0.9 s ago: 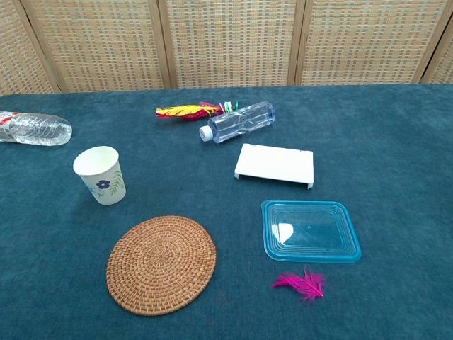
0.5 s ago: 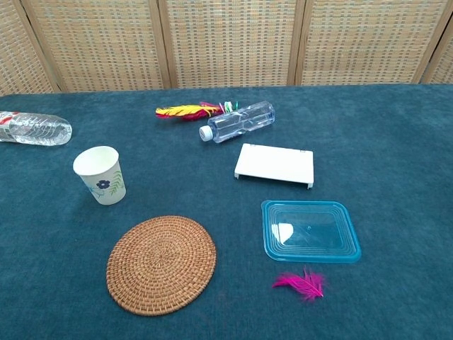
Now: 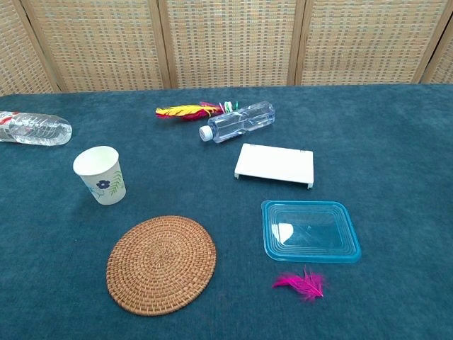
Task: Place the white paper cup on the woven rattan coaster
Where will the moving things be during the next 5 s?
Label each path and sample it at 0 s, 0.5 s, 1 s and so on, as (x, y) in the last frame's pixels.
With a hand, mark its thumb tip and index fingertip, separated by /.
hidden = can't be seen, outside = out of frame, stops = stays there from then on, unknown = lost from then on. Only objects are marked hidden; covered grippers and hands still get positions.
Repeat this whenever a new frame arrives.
white floral paper cup: (101, 175) (101, 175) (101, 175) (101, 175) (101, 175) (101, 175) (101, 175) (98, 176) (118, 167) (147, 204) (142, 228)
silver robot hand: outside outside outside (0, 163)/(67, 106) (37, 177)/(98, 120) (72, 191)/(130, 137) (81, 183)/(120, 153) (83, 181)/(111, 157) (99, 173)/(134, 151) (124, 212)/(169, 187) (119, 232)/(167, 209)

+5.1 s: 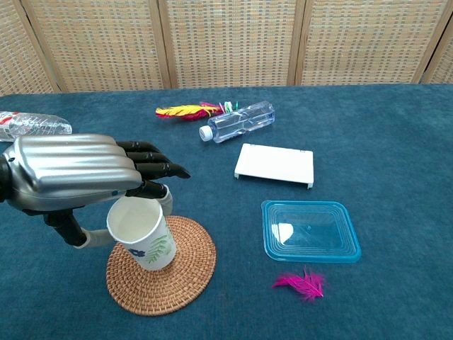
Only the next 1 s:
silver robot hand: (118, 236)/(167, 214) (109, 242)/(190, 193) (95, 214)/(173, 152)

